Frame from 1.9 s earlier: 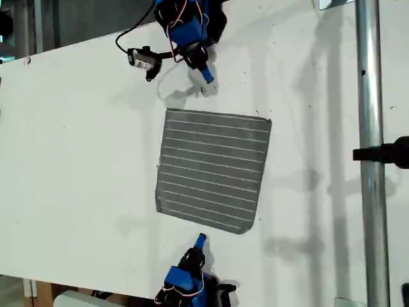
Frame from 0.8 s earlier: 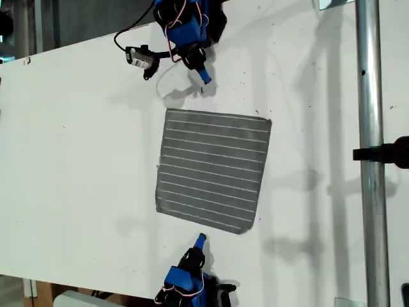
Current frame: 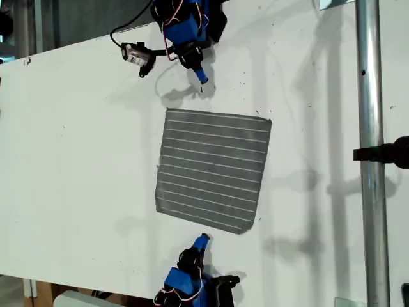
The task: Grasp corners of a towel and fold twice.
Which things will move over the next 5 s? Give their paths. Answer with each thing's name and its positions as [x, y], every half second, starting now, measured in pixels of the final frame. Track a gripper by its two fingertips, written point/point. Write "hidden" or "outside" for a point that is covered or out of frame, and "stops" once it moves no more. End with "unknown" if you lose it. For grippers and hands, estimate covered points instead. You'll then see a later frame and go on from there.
robot's left gripper: [204, 233]/[204, 233] [209, 241]/[209, 241] [233, 240]/[233, 240] [237, 239]/[229, 248] [230, 237]/[222, 247] [229, 238]/[221, 249] [229, 239]/[221, 249] [223, 230]/[215, 240] [236, 223]/[226, 237] [241, 220]/[239, 224] [241, 218]/[241, 219]
robot's right gripper: [201, 79]/[201, 79] [206, 95]/[207, 95] [239, 107]/[240, 107] [243, 111]/[262, 120] [240, 116]/[258, 126] [241, 123]/[257, 133] [246, 125]/[247, 126] stops

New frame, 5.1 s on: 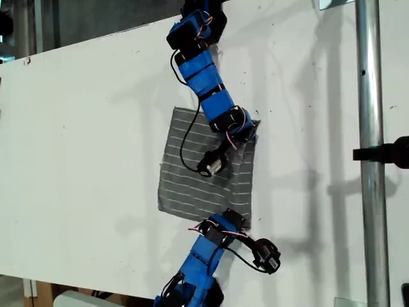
gray striped towel: [209, 167] [225, 164] [213, 162] [199, 161] [189, 160] [194, 158] [194, 159] [194, 159] stops
robot's left gripper: [241, 219]/[240, 219] [262, 210]/[262, 211] [225, 208]/[225, 209] [182, 202]/[181, 203] [180, 203]/[180, 203] [197, 201]/[197, 202] [197, 208]/[191, 218] [190, 228]/[184, 244] [205, 238]/[205, 238] [207, 234]/[207, 234] [208, 234]/[208, 234]
robot's right gripper: [244, 125]/[244, 125] [262, 116]/[262, 116] [221, 115]/[221, 115] [181, 117]/[181, 117] [185, 110]/[185, 110] [197, 104]/[197, 104] [191, 99]/[196, 105] [183, 78]/[187, 91] [211, 68]/[210, 75] [196, 80]/[195, 93] [190, 86]/[190, 106]

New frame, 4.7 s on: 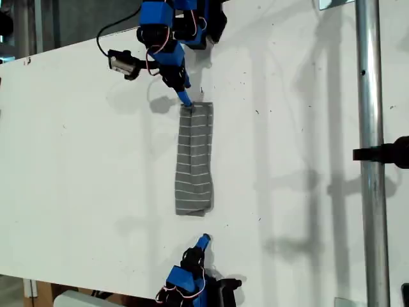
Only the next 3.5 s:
gray striped towel: [194, 159] [195, 164] [195, 169] [196, 147] [198, 120] [199, 122] [199, 133] [199, 136]
robot's right gripper: [188, 85]/[187, 100] [193, 93]/[192, 113] [198, 113]/[197, 129] [195, 126]/[195, 127] [188, 81]/[188, 82] [185, 103]/[185, 103] [190, 138]/[191, 146] [169, 137]/[169, 142]

